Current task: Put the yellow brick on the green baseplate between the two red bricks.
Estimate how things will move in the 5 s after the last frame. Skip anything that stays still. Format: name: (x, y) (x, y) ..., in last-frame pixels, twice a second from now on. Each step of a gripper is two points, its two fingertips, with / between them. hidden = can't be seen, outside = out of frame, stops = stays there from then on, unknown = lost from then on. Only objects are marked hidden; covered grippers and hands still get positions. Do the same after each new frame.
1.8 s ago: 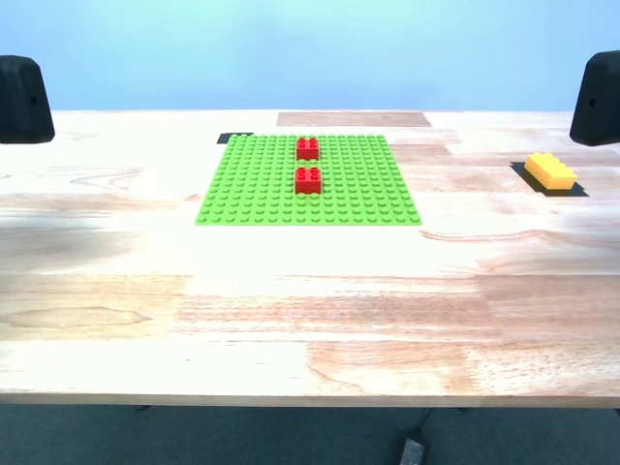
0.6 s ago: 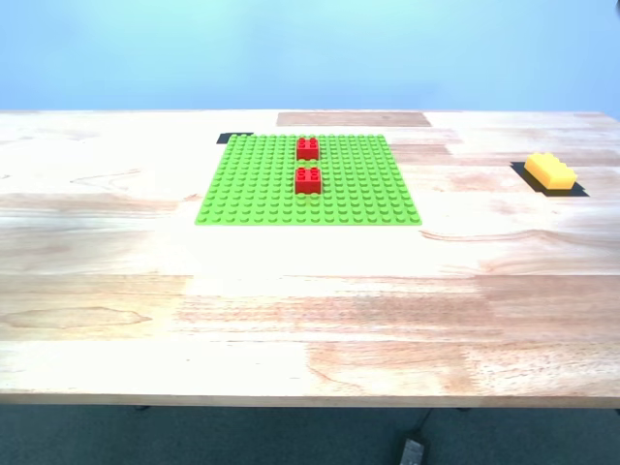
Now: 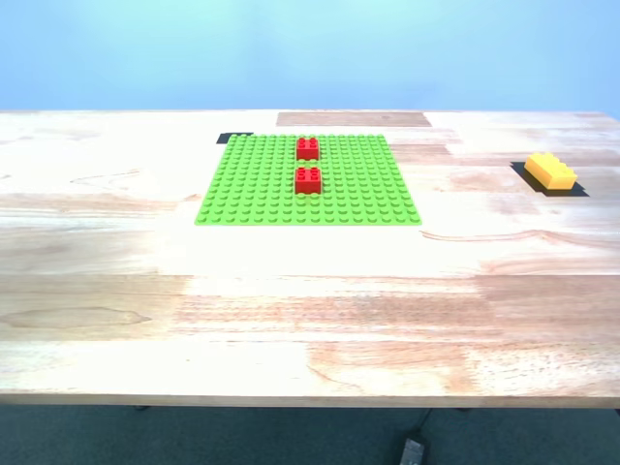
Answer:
yellow brick: (550, 171) (550, 171) (550, 171) (550, 171) (550, 171) (549, 169) (525, 99) (425, 18) (331, 75) (313, 127) (304, 152)
right gripper: outside (602, 42)/(618, 41) (573, 93)/(602, 91) (545, 143)/(585, 141) (533, 174)/(572, 168) (531, 176)/(562, 168) (509, 104)/(536, 95) (414, 26)/(433, 17) (329, 88)/(335, 75) (313, 140)/(316, 126) (304, 164)/(306, 151)

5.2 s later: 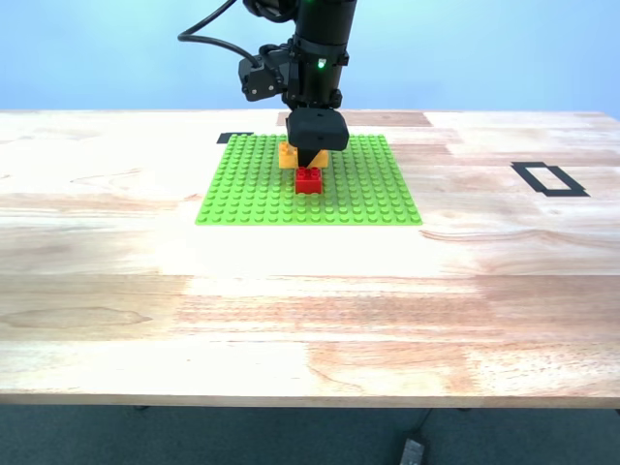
right gripper: (303, 167)/(304, 153) (305, 166)/(307, 152) (311, 174)/(313, 160) (308, 173)/(311, 159) (306, 162)/(309, 149) (306, 148)/(307, 143) (308, 157)/(309, 153) (307, 160)/(307, 156) (302, 130)/(304, 126) outside outside

